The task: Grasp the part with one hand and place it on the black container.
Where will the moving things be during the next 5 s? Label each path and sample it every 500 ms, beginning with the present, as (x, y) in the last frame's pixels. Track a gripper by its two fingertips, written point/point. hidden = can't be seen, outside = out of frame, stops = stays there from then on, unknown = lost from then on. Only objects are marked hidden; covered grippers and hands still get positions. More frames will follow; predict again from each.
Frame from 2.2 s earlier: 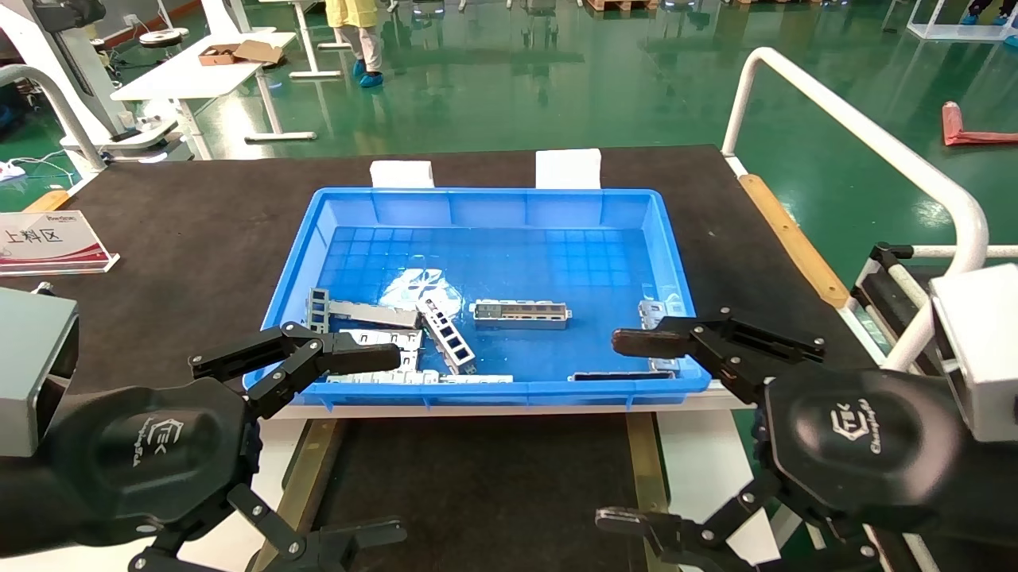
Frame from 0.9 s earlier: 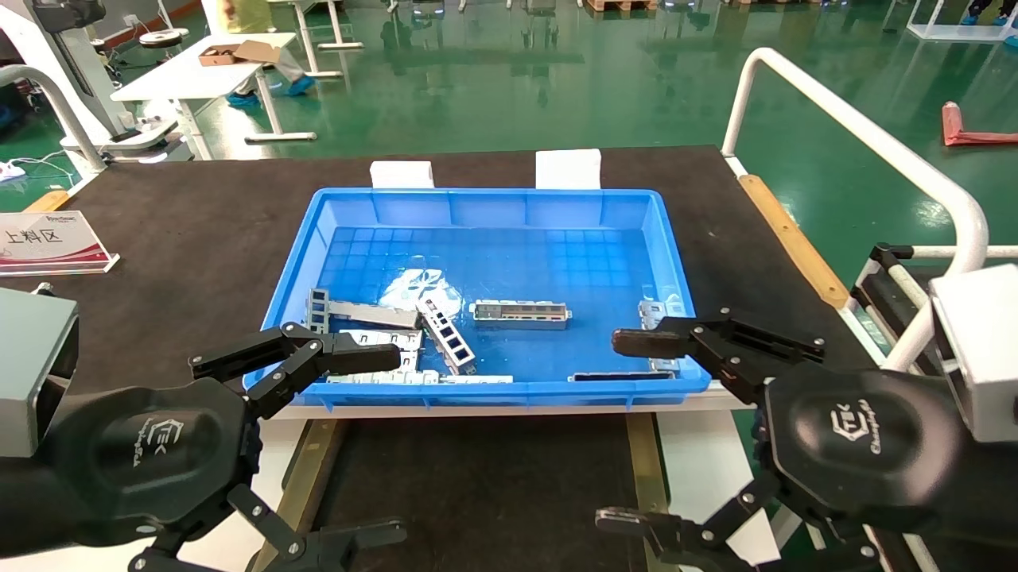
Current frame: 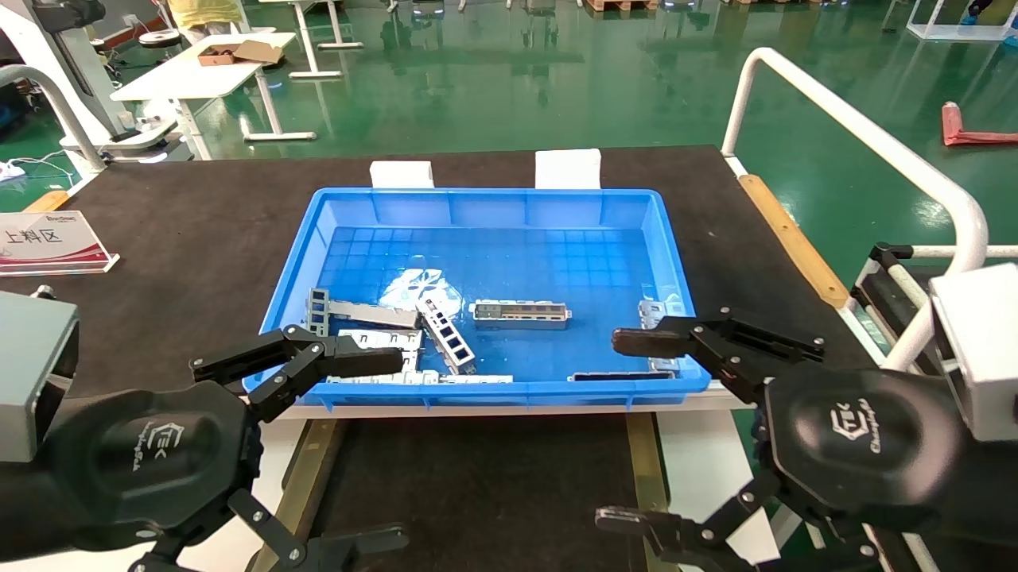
gray metal bracket: (520, 313) (520, 313) (520, 313) (520, 313) (520, 313) (520, 313) (520, 313) (520, 313) (520, 313) (522, 303) (538, 287)
robot's left gripper: (391, 502)/(388, 366) (421, 449)/(410, 338) (462, 368)/(444, 287) (480, 306)/(454, 245) (477, 284)/(446, 233) (486, 304)/(459, 254) (500, 319)/(472, 270) (510, 321)/(481, 273) (514, 323)/(486, 280) (507, 326)/(488, 297) (501, 320)/(493, 309)
robot's right gripper: (664, 503)/(666, 365) (664, 503)/(666, 365) (664, 503)/(666, 365) (664, 503)/(666, 365) (664, 503)/(666, 365) (664, 503)/(666, 365) (664, 503)/(666, 365) (664, 503)/(666, 365) (659, 496)/(661, 369) (646, 471)/(649, 384) (637, 440)/(639, 409)

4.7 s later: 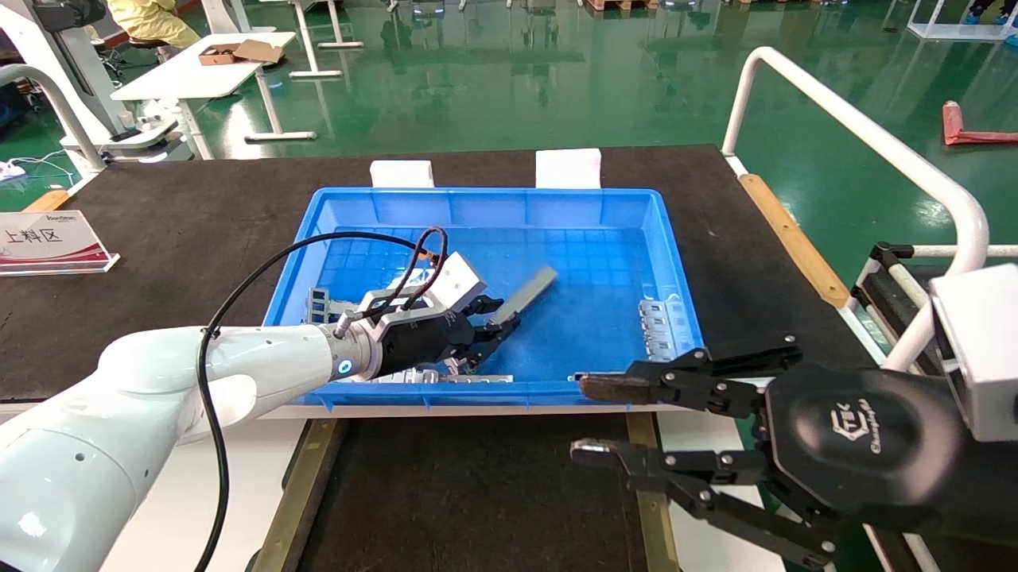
gray metal bracket: (523, 297) (548, 280) (572, 262) (591, 285) (590, 432) hidden hidden (512, 516) (501, 482) (493, 466) (492, 466)
robot's left gripper: (504, 325)/(490, 304) (501, 316)/(496, 308) (522, 282)/(517, 275) (577, 304)/(572, 294) (577, 458)/(575, 444) outside outside (500, 550)/(494, 545) (496, 512)/(489, 510) (493, 494)/(486, 493) (492, 494)/(485, 494)
robot's right gripper: (641, 458)/(643, 395) (637, 433)/(637, 416) stops

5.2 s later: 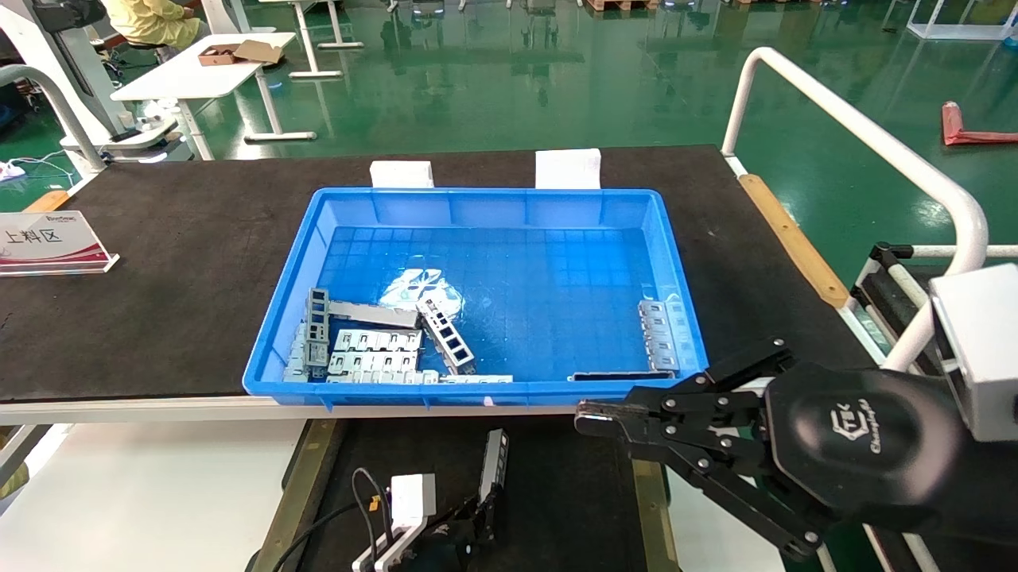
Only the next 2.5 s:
robot's left gripper: (493, 496)/(486, 496) (498, 496)/(488, 495) (508, 496)/(484, 493) (522, 522)/(481, 507) (517, 565)/(475, 527) outside/(451, 532)
robot's right gripper: (636, 427)/(637, 421) (637, 432)/(637, 417) (640, 454)/(642, 398) (653, 486)/(656, 375) (663, 502)/(665, 366) (664, 503)/(666, 365)

